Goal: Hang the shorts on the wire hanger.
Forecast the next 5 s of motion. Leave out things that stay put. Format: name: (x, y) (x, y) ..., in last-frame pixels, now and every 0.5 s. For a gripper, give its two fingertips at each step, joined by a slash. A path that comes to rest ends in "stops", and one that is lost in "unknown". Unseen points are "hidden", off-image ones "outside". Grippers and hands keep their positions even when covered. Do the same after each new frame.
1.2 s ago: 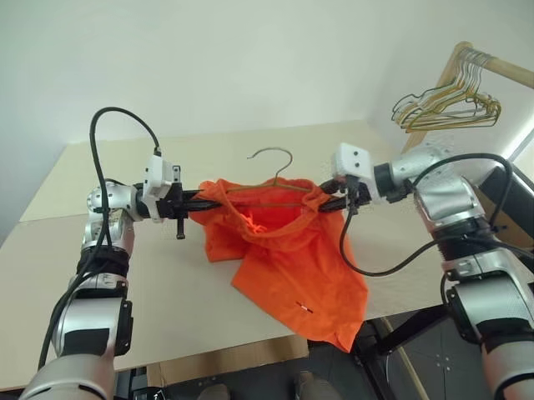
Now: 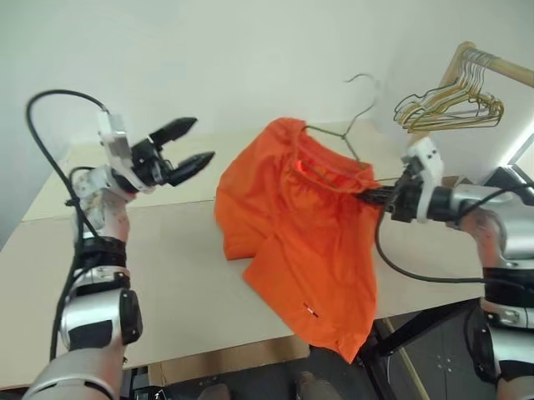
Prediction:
orange shorts: (302, 229) (357, 224) (419, 215) (440, 196) (443, 194) (446, 199) (450, 206) (457, 207) (464, 208) (491, 243) (507, 270)
wire hanger: (335, 140) (407, 146) (494, 148) hidden hidden hidden hidden hidden hidden hidden hidden
left gripper: (198, 119)/(215, 152) (224, 125)/(239, 160) (232, 135)/(251, 167) (238, 147)/(257, 178) (238, 154)/(257, 186) (236, 158)/(256, 190) (235, 158)/(255, 191) (221, 165)/(241, 196) (202, 173)/(224, 203) (181, 191)/(205, 222) (172, 221)/(195, 252)
right gripper: (355, 193)/(355, 197) (411, 197)/(411, 201) (452, 181)/(452, 185) (482, 153)/(482, 158) outside outside outside outside (395, 90)/(365, 112) (346, 149)/(322, 177) (325, 191)/(311, 221)

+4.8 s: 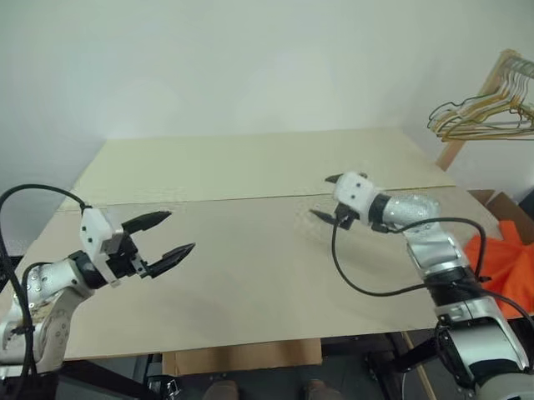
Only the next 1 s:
left gripper: (172, 212)/(196, 243) (171, 234)/(193, 265) (170, 244)/(193, 275)
right gripper: (325, 179)/(309, 210) (326, 208)/(315, 238) (322, 213)/(313, 243)

